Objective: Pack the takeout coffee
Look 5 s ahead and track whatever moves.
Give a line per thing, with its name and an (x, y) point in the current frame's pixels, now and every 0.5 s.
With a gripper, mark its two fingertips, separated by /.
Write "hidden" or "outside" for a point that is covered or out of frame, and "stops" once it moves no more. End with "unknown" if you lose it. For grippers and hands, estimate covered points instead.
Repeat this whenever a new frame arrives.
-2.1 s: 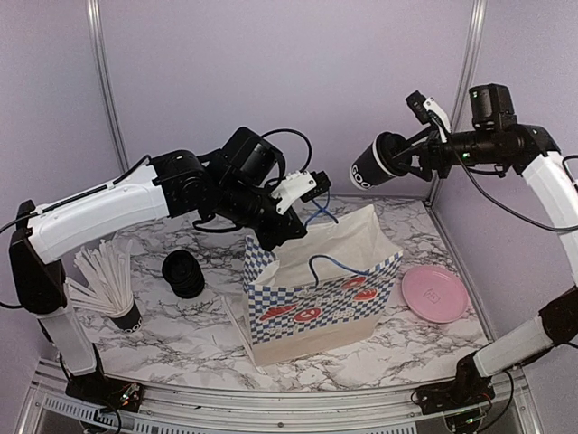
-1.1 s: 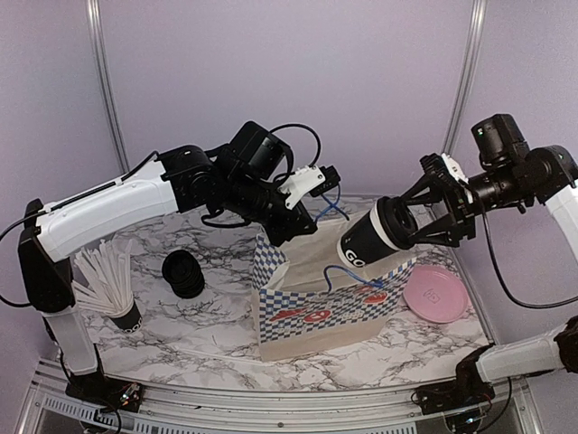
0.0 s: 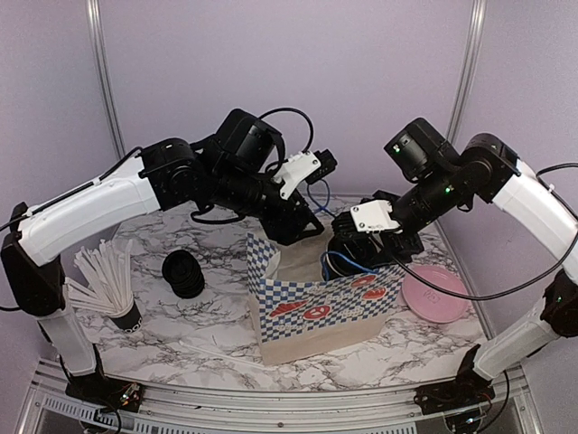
black lidded coffee cup: (349, 260) (354, 301) (369, 322) (373, 325) (378, 316) (380, 321) (377, 324) (374, 327) (371, 328) (369, 329) (364, 328)
blue checkered paper bag: (324, 293) (334, 303) (346, 327) (348, 333) (348, 327) (350, 336) (352, 338) (352, 340) (351, 340) (351, 340) (349, 335)
white wrapped straw: (228, 356) (228, 354) (229, 351) (230, 351) (231, 351) (237, 350) (240, 350) (243, 351) stops
brown cardboard cup carrier: hidden (331, 317) (336, 321) (337, 322) (338, 321) (339, 324) (338, 327) (337, 329) stops
robot's left gripper: (305, 207)/(320, 230) (259, 165)/(281, 181) (303, 237)/(314, 251) (314, 267)/(323, 280) (326, 271)/(333, 283) (332, 277)/(338, 288) (339, 286)/(343, 296) (339, 286)/(344, 297) (339, 286)/(344, 297) (340, 286)/(344, 297) (321, 280)/(327, 291)
robot's right gripper: (364, 268)/(352, 234) (373, 315)/(356, 280) (394, 338)/(375, 305) (397, 342)/(379, 310) (396, 325)/(383, 293) (397, 329)/(386, 296) (397, 333)/(385, 302) (399, 338)/(384, 309) (394, 337)/(380, 308) (393, 340)/(378, 312) (386, 341)/(370, 314)

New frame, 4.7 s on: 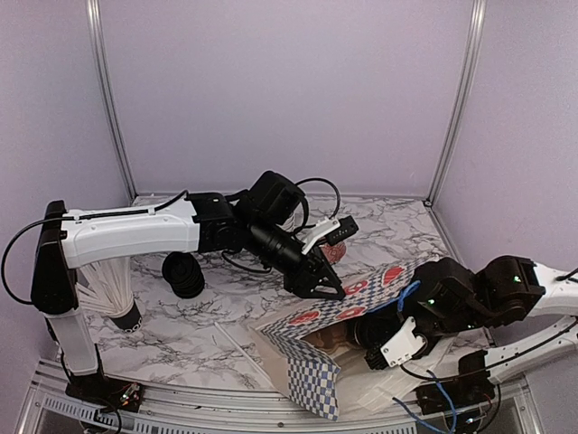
black lidded coffee cup: (368, 329) (359, 326) (348, 314) (343, 303) (341, 305) (343, 312) (360, 310) (370, 302) stops
blue checkered paper bag: (350, 340) (347, 331) (333, 313) (324, 290) (319, 291) (319, 299) (336, 303) (346, 294) stops
white wrapped straw: (245, 355) (243, 354) (244, 351) (243, 346) (242, 347) (240, 350) (239, 351) (239, 351) (239, 351) (244, 355) (245, 327)
brown cardboard cup carrier: (335, 332) (333, 329) (325, 320) (322, 314) hidden (317, 328) hidden hidden hidden hidden hidden
robot's left gripper: (338, 284)/(342, 295) (305, 270)/(312, 281) (275, 253)/(283, 263) (270, 248)/(277, 257) (260, 238)/(269, 246) (253, 233)/(263, 241) (231, 229)/(245, 235) (217, 287)/(232, 291) (211, 320)/(230, 316) (221, 330)/(232, 327) (239, 306)/(239, 306)
robot's right gripper: (390, 341)/(375, 313) (379, 333)/(364, 304) (363, 312)/(352, 283) (356, 298)/(350, 273) (350, 306)/(345, 279) (354, 313)/(345, 284) (365, 300)/(358, 262) (371, 273)/(372, 236) (371, 261)/(366, 219) (372, 266)/(364, 224) (372, 236)/(361, 190)

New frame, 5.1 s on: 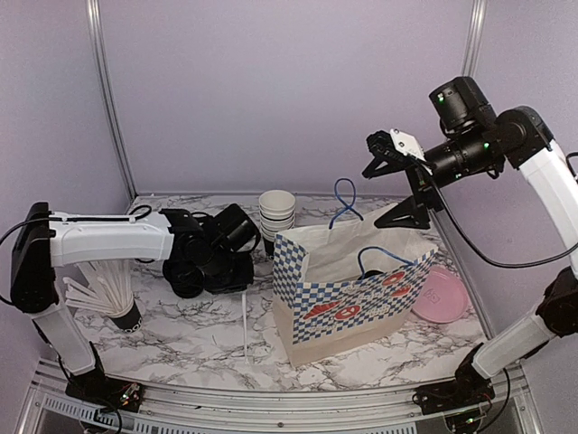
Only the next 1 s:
white wrapped straw: (245, 318) (233, 173) (338, 191)
robot's left gripper: (243, 286)/(244, 286) (235, 131)/(236, 131) (351, 158)/(351, 158)
robot's right gripper: (376, 225)/(364, 176) (387, 177)/(394, 145) (394, 174)/(411, 153)

